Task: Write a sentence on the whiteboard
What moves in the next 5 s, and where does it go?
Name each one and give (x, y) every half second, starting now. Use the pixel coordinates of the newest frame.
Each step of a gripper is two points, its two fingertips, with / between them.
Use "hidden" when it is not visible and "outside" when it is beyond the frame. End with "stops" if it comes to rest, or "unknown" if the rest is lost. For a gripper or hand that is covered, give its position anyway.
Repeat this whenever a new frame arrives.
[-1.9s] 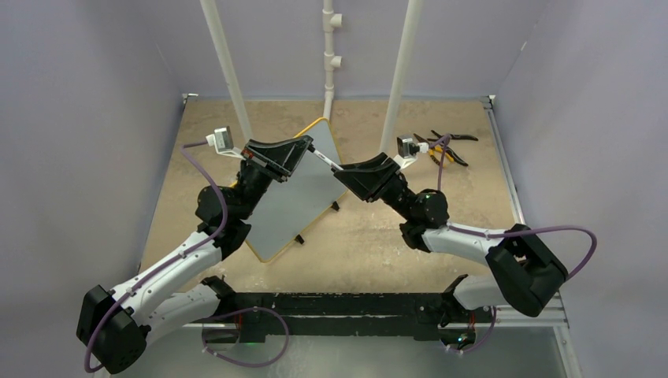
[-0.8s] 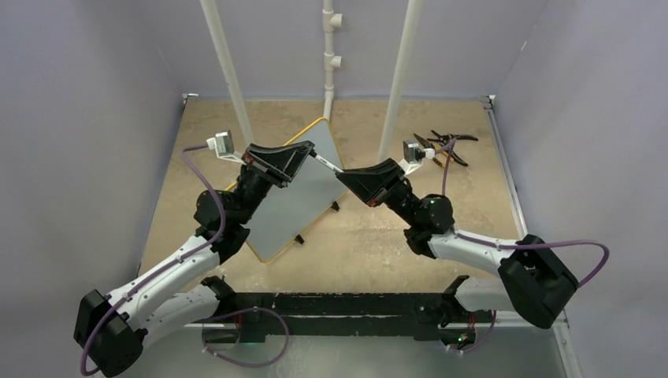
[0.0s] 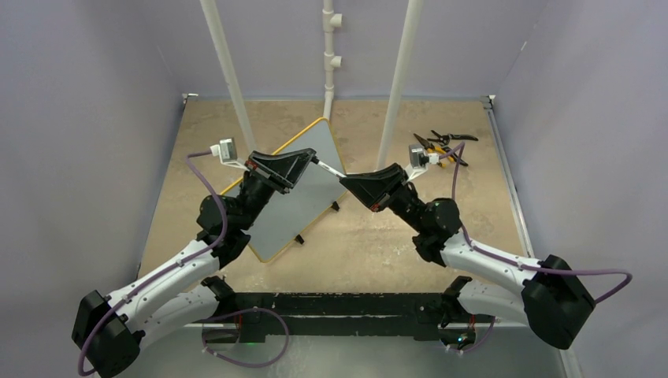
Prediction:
white marker pen: (334, 171) (338, 174) (345, 165) (370, 158) (390, 157) (397, 161) (396, 162) (394, 161) (376, 167) (338, 185) (301, 200)
black marker cap: (313, 159) (317, 162) (260, 116) (294, 131) hidden hidden hidden (355, 254) stops
robot's left gripper: (308, 145)/(309, 146) (312, 148)/(313, 148) (255, 106)/(255, 106) (300, 108)/(302, 109) (343, 194)/(345, 196) (353, 234)/(354, 235) (348, 236)/(356, 243) (356, 199)/(367, 213) (297, 150)/(315, 163) (260, 142)/(282, 152) (268, 146)/(279, 151)
robot's right gripper: (343, 176)/(343, 175) (347, 179)/(347, 178) (358, 176)/(358, 176) (376, 169)/(377, 169) (402, 171)/(404, 171) (403, 173)/(404, 173) (402, 174)/(403, 174) (402, 173)/(404, 173) (386, 177)/(387, 176) (351, 191)/(352, 190) (309, 204)/(310, 202)

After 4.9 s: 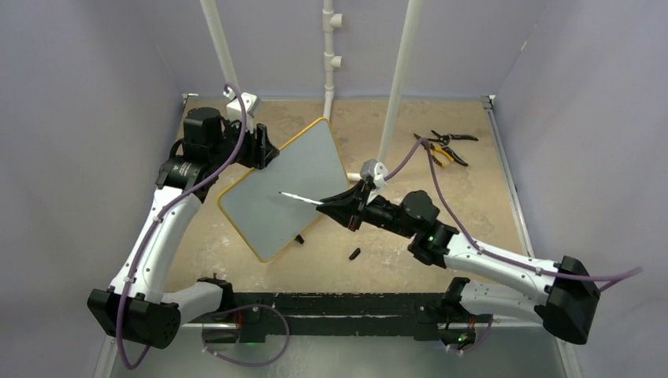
white marker pen: (304, 199) (288, 201) (272, 202) (256, 204) (256, 206) (259, 214) (262, 215) (262, 209) stops
robot's left gripper: (265, 145)/(278, 151) (279, 153)/(284, 156) stops
robot's right gripper: (318, 204)/(318, 202) (283, 206)/(284, 204) (271, 209)/(272, 207) (269, 206)/(270, 205) (269, 207)/(270, 206) (272, 216)/(273, 215) (274, 215)/(275, 213) stops

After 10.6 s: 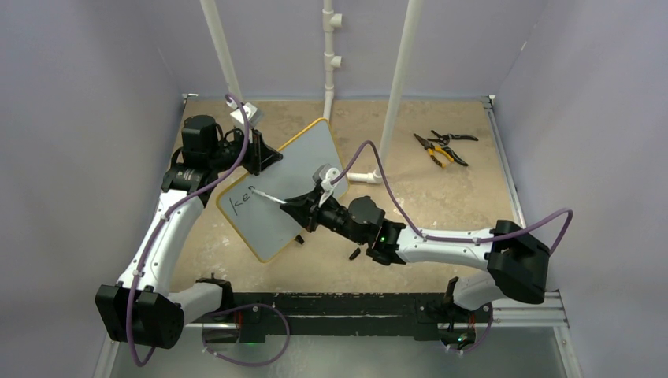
white marker pen: (272, 198) (276, 198) (280, 198) (281, 199) (278, 198) (280, 201) (288, 211) (280, 199) stops
robot's right gripper: (282, 202)/(283, 201) (285, 209)/(286, 208) (290, 206)/(292, 204) (291, 204)/(292, 203) (288, 202)/(289, 201) (290, 207)/(292, 206) (298, 216)/(299, 215) (290, 204)/(291, 203) stops

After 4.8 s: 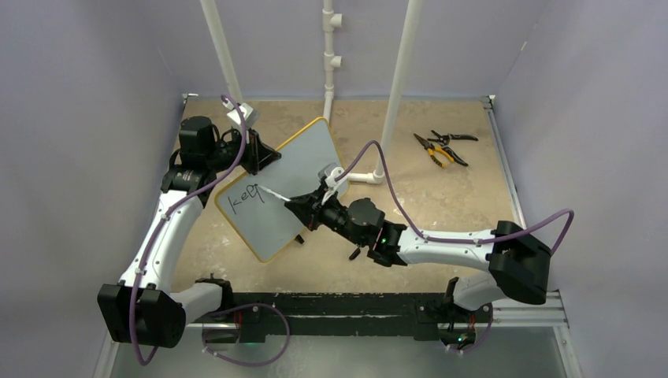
white marker pen: (277, 195) (283, 193) (282, 198) (282, 204) (284, 201) (289, 193) (291, 187) (292, 187) (295, 185) stops
robot's right gripper: (287, 200)/(289, 198) (292, 198)/(294, 197) (291, 206)/(292, 205) (289, 209)/(290, 207) (297, 208)/(298, 207) (305, 199)/(307, 198) (301, 192)/(303, 190) (302, 193)/(303, 192) (305, 190)/(306, 189) stops

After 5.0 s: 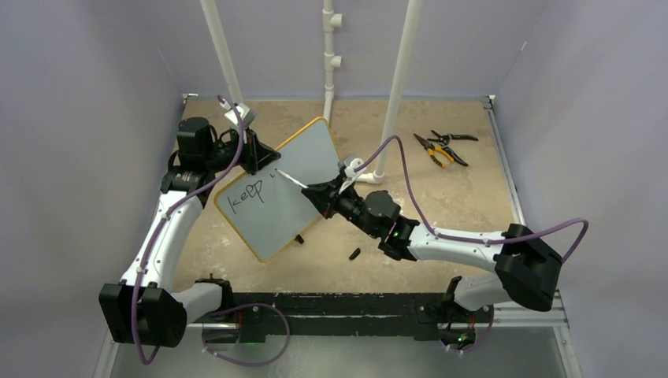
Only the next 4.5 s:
white marker pen: (294, 181) (294, 183) (293, 198) (298, 186) (299, 179) stops
robot's right gripper: (304, 187)/(306, 186) (304, 188)/(306, 187) (303, 203)/(304, 202) (309, 192)/(310, 191) (309, 186)/(310, 185) stops

